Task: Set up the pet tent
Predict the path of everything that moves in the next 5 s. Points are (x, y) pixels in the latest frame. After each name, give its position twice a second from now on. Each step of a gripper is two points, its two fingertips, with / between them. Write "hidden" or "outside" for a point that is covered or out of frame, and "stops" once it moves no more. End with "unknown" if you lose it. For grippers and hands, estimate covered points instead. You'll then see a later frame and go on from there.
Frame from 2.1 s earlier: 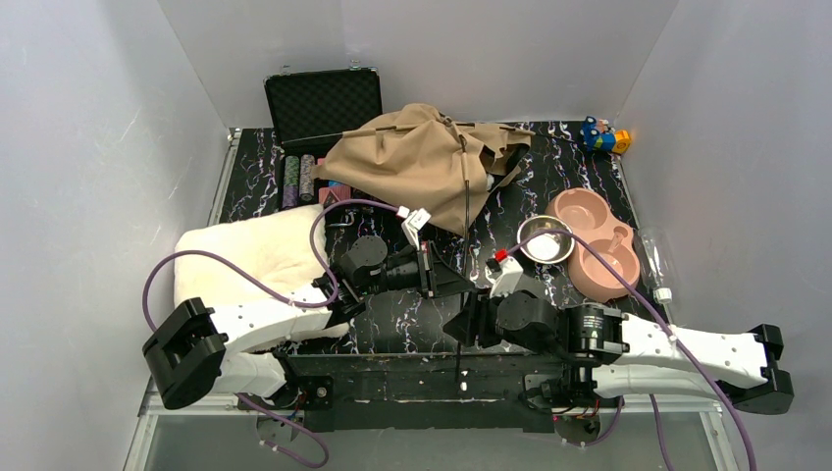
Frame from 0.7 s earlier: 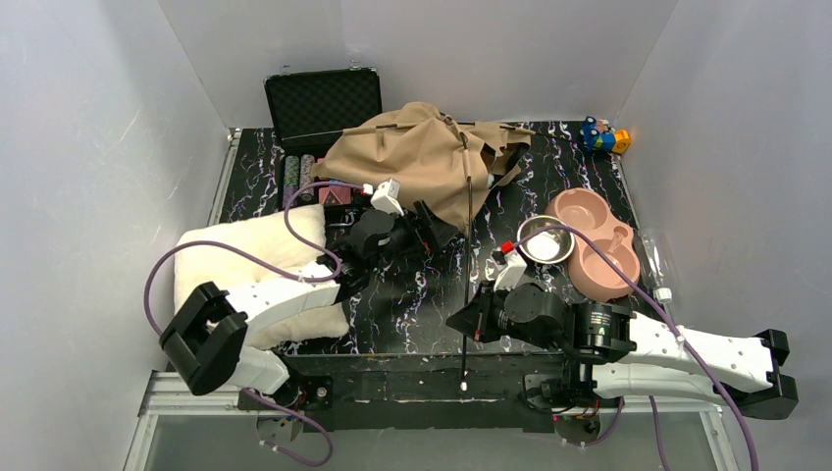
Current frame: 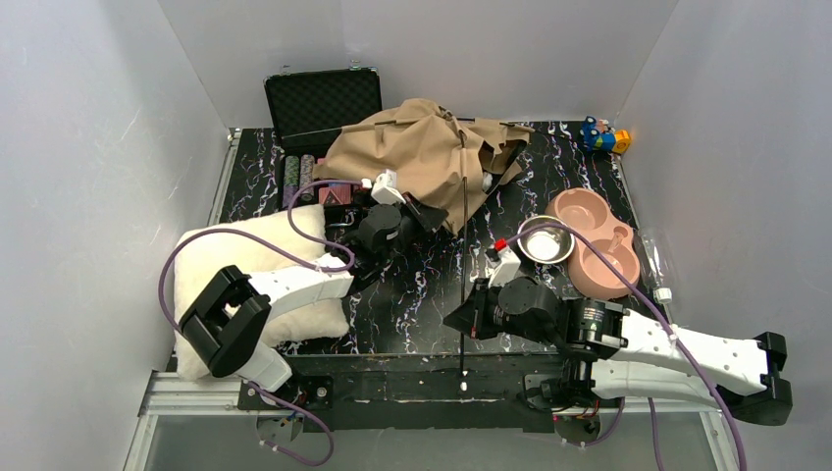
tan fabric pet tent with black poles: (426, 157) (414, 161) (402, 166) (397, 170) (394, 172) (392, 172) (390, 172) (387, 172) (386, 173) (385, 173) (383, 182)
robot's left gripper: (446, 212)/(446, 212) (435, 237)/(435, 237) (430, 264)/(430, 264) (438, 286)/(438, 286) (434, 291)/(434, 291) (433, 290)/(433, 290) (435, 292)/(435, 292) (432, 295)/(432, 295) (433, 296)/(433, 296) (431, 296)/(431, 296) (401, 311)/(409, 310)
robot's right gripper: (447, 318)/(447, 318) (445, 300)/(445, 300) (435, 282)/(436, 282) (429, 259)/(430, 259) (424, 254)/(424, 253) (421, 251)/(421, 250) (419, 251)/(420, 251) (416, 254)/(417, 254) (414, 254)/(415, 254) (414, 254)/(414, 254) (406, 269)/(407, 268)

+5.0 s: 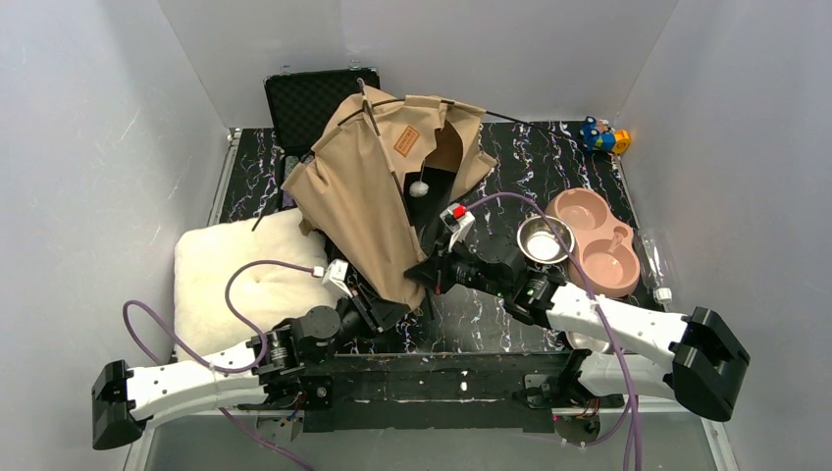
tan fabric pet tent with black poles: (381, 186) (408, 140) (408, 137) (408, 137) (410, 136) (411, 133) (413, 131) stops
robot's left gripper: (406, 310)/(409, 309) (391, 323)/(414, 328) (409, 307)/(426, 313) (415, 289)/(422, 290) (425, 290)/(425, 290) (426, 284)/(426, 284) (426, 283)/(426, 283) (399, 275)/(425, 280) (382, 235)/(411, 233) (412, 215)/(438, 217) (429, 204)/(429, 204)
robot's right gripper: (408, 269)/(408, 269) (397, 245)/(398, 245) (397, 243)/(398, 243) (397, 244)/(398, 244) (399, 247)/(404, 246) (407, 259)/(418, 256) (410, 267)/(414, 267) (419, 264)/(419, 264) stops

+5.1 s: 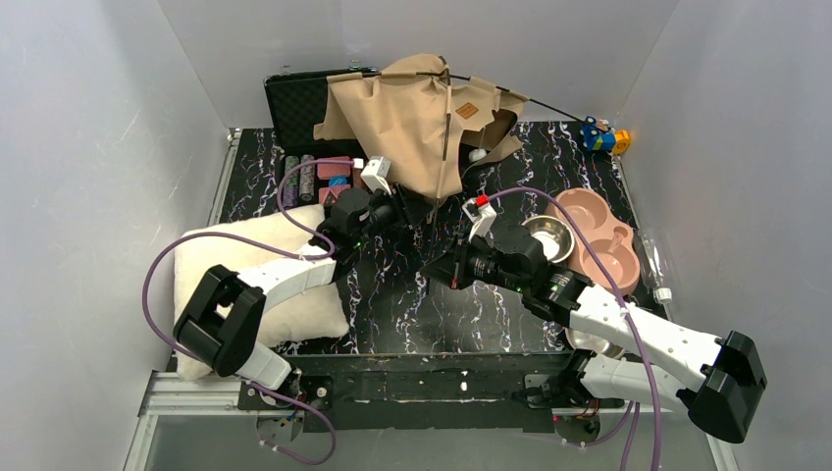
robot's left gripper: (427, 205)/(430, 205) (424, 208)/(424, 208) (422, 215)/(422, 215) (421, 222)/(421, 222) stops
robot's right gripper: (424, 268)/(424, 268) (435, 250)/(435, 250) (428, 226)/(428, 226) (421, 216)/(422, 216) (419, 208)/(419, 208) stops

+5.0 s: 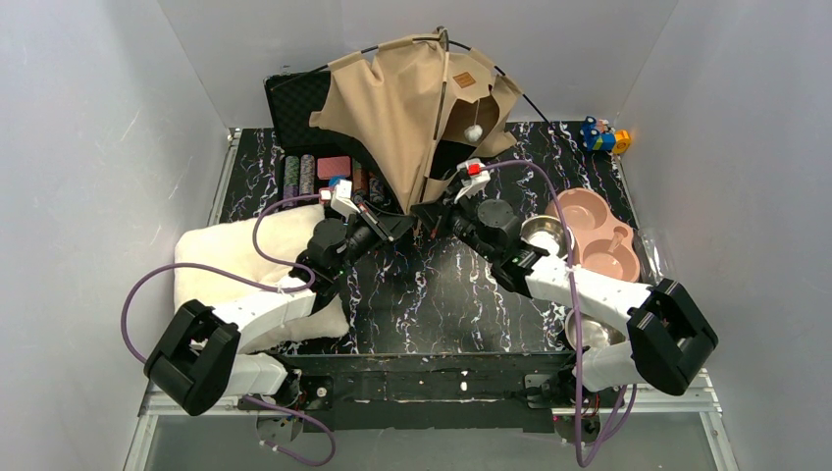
tan fabric pet tent with black poles: (416, 113) (416, 115) (415, 120) (418, 129) (419, 171) (422, 189) (426, 187) (441, 188) (469, 205) (472, 204) (475, 203)
robot's left gripper: (416, 219)/(416, 219) (416, 220)/(416, 220) (417, 222)/(417, 222) (406, 243)/(423, 232) (347, 254)/(378, 256) (301, 201)/(342, 205) (259, 206)/(304, 204) (295, 202)/(336, 211) (359, 235)/(386, 251) (388, 257)/(388, 257) (421, 271)/(421, 271)
robot's right gripper: (416, 203)/(416, 203) (417, 208)/(417, 208) (420, 214)/(420, 214) (432, 230)/(432, 230) (449, 268)/(476, 260) (435, 242)/(466, 233) (443, 218)/(444, 217) (503, 212)/(516, 205) (495, 224)/(526, 215) (479, 239)/(499, 236) (431, 261)/(444, 263)

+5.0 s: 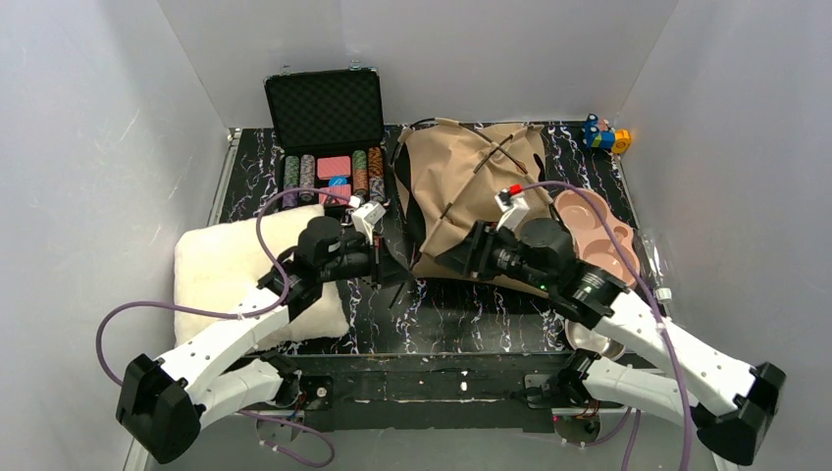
tan fabric pet tent with black poles: (474, 203) (489, 202) (503, 200) (502, 194) (503, 192) (504, 203) (504, 203) (505, 203) (510, 202) stops
robot's left gripper: (413, 274)/(413, 274) (431, 270)/(431, 270) (423, 266)/(442, 282) (424, 284)/(440, 302) (432, 291)/(445, 308) (414, 284)/(433, 303) (402, 279)/(429, 286) (402, 275)/(431, 280) (422, 277)/(449, 281) (454, 273)/(474, 277) (467, 269)/(476, 271)
robot's right gripper: (438, 256)/(453, 256) (428, 253)/(439, 257) (432, 255)/(432, 255) (449, 255)/(449, 256) (443, 243)/(443, 243) (466, 260)/(490, 260) (459, 309)/(473, 310) (439, 318)/(449, 319) (452, 317)/(452, 317) (459, 316)/(459, 316) (461, 315)/(461, 315)

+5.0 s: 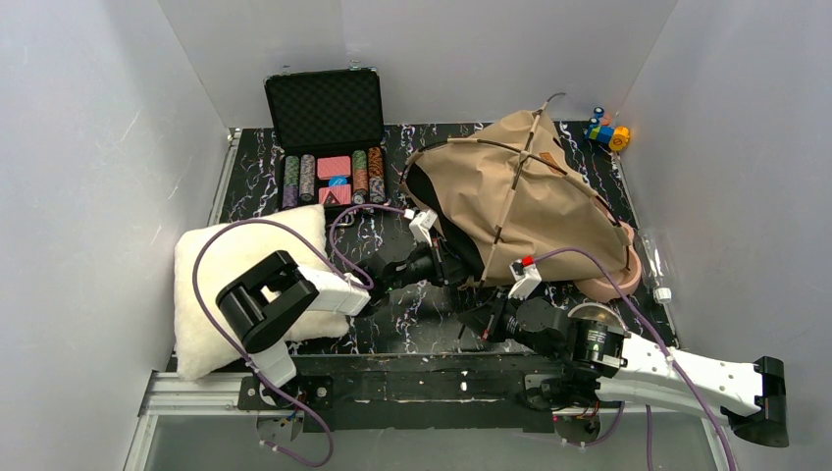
tan fabric pet tent with black poles: (512, 200) (521, 194) (529, 187) (527, 186) (523, 186) (526, 185) (525, 186) (523, 186) (520, 189) (514, 192) (504, 196)
robot's left gripper: (476, 270)/(476, 270) (468, 270)/(468, 270) (468, 268)/(468, 268) (461, 266)/(461, 266) (461, 259)/(461, 259) (460, 260)/(460, 260) (461, 261)/(461, 261) (460, 259)/(460, 259) (457, 257)/(457, 257) (448, 259)/(448, 259) (436, 268)/(436, 268)
robot's right gripper: (462, 315)/(462, 315) (474, 293)/(475, 293) (477, 264)/(478, 264) (476, 261)/(476, 261) (471, 263)/(471, 263) (475, 258)/(475, 258) (473, 259)/(473, 258) (469, 259)/(469, 259) (465, 261)/(465, 261) (452, 265)/(454, 265) (438, 292)/(466, 285)

